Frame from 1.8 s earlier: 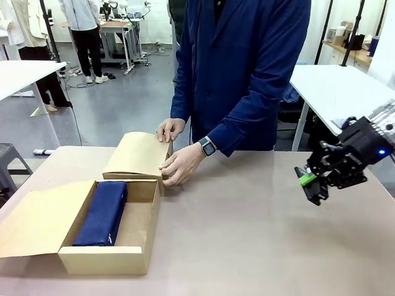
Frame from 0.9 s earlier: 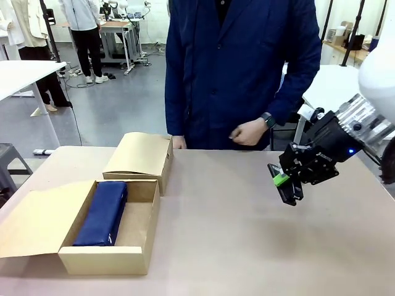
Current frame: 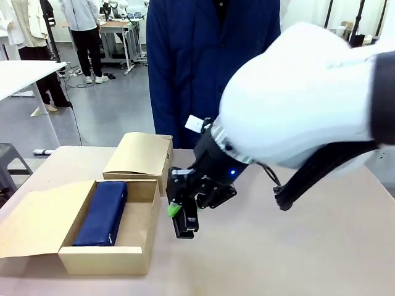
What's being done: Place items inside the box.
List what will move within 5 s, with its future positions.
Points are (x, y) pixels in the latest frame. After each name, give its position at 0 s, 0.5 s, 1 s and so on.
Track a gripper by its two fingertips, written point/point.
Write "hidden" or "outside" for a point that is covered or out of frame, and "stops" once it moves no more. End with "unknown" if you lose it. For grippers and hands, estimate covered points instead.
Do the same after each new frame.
black stapler: (183, 213) (177, 207) (138, 199) (127, 215) (128, 215) (130, 216) (139, 223) (146, 228) stops
navy folded umbrella: (102, 215) (102, 215) (102, 215) (101, 216) (103, 216) (105, 217) (115, 218) (123, 219) stops
robot's right gripper: (189, 213)/(174, 210) (187, 211)/(172, 208) (142, 200)/(127, 197) (131, 214)/(116, 212) (126, 212)/(111, 210) (133, 212)/(110, 210) (140, 208)/(104, 204) (139, 207)/(103, 203) (166, 187)/(132, 178) (260, 188)/(245, 164) (331, 196)/(337, 169)

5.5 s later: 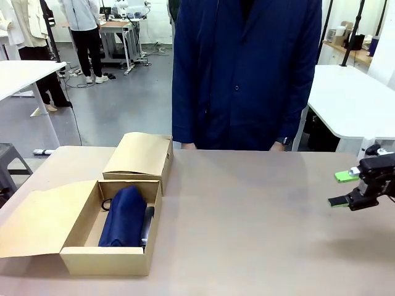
robot's left gripper: outside outside outside (26, 194)/(49, 181) (26, 182)/(34, 157) (28, 193)/(42, 168) outside/(14, 187) outside/(13, 198) (10, 225)/(26, 203) (14, 227)/(32, 205) (27, 228)/(49, 207)

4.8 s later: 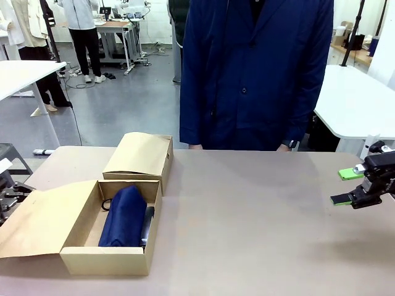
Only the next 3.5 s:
cardboard box with hinged lid: (87, 226) (84, 220) (85, 213) (98, 213) (113, 224) stops
robot's left gripper: (21, 228)/(42, 207) (28, 215)/(55, 193) (1, 206)/(35, 181) (32, 213)/(71, 185) (102, 218)/(127, 192) (121, 229)/(140, 203) (112, 220)/(132, 196) (20, 165)/(63, 171)

